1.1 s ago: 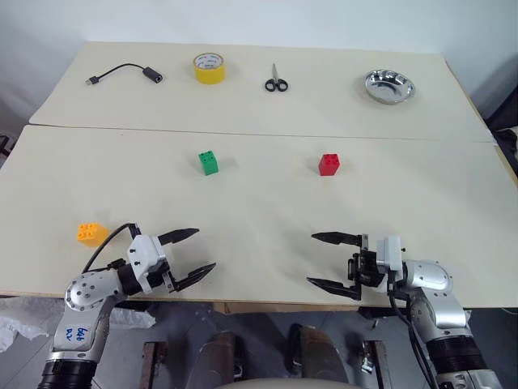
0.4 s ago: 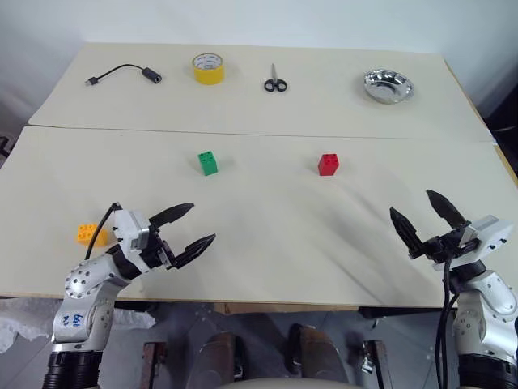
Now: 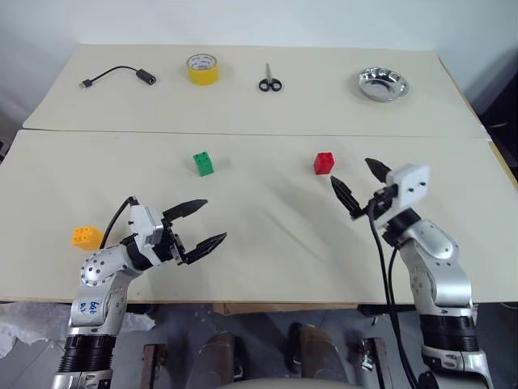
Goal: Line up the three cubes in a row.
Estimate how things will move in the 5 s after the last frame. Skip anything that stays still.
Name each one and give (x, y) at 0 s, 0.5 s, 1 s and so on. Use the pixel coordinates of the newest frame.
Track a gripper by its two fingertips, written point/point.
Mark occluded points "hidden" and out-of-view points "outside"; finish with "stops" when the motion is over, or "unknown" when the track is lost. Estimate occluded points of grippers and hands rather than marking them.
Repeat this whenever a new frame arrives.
red toy block: (324, 164) (322, 163) (310, 168) (300, 190) (297, 206) (295, 219) (298, 219) (301, 219) stops
green toy block: (203, 164) (202, 164) (203, 164) (203, 164) (204, 164) (206, 164) (214, 162) (222, 160) (231, 164) (241, 187) (252, 210)
yellow-orange toy block: (87, 237) (86, 239) (87, 238) (87, 238) (89, 236) (91, 235) (94, 233) (98, 231) stops
left gripper: (208, 200)/(227, 233) (219, 211)/(236, 244) (216, 213)/(234, 247) (194, 214)/(217, 243) (169, 215)/(197, 238) (143, 217)/(178, 232) (171, 193)/(203, 202) (199, 169)/(228, 171) (224, 158)/(242, 160) (240, 178)/(250, 190) (257, 198)/(258, 220)
right gripper: (365, 159)/(331, 175) (329, 156)/(307, 166) (315, 160)/(300, 169) (311, 174)/(300, 195) (317, 180)/(310, 211) (333, 183)/(325, 218) (331, 186)/(320, 220) (330, 189)/(316, 223) (330, 193)/(314, 227) (334, 204)/(321, 238) (339, 215)/(327, 249)

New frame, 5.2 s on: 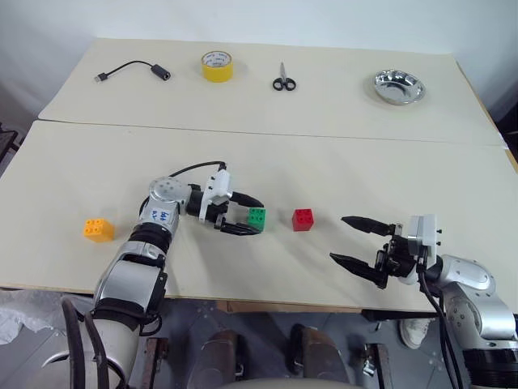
yellow-orange toy block: (99, 230) (97, 232) (92, 235) (92, 236) (94, 234) (93, 226) (91, 225) (132, 211) (186, 208) (208, 211) (208, 211)
left gripper: (264, 206)/(261, 232) (207, 194)/(225, 226) (111, 253)/(151, 256) (67, 258)/(111, 252) (60, 246)/(99, 240) (76, 235)/(99, 232) (77, 227)/(107, 221) (121, 209)/(142, 214) (180, 202)/(187, 217) (205, 203)/(208, 225) (206, 203)/(207, 235)
right gripper: (341, 219)/(329, 254) (318, 212)/(311, 253) (301, 214)/(297, 261) (297, 215)/(294, 261) (296, 215)/(292, 259) (297, 216)/(292, 260) (298, 218)/(293, 262) (305, 220)/(302, 263) (321, 221)/(315, 262) (333, 224)/(324, 263) (337, 224)/(327, 263)

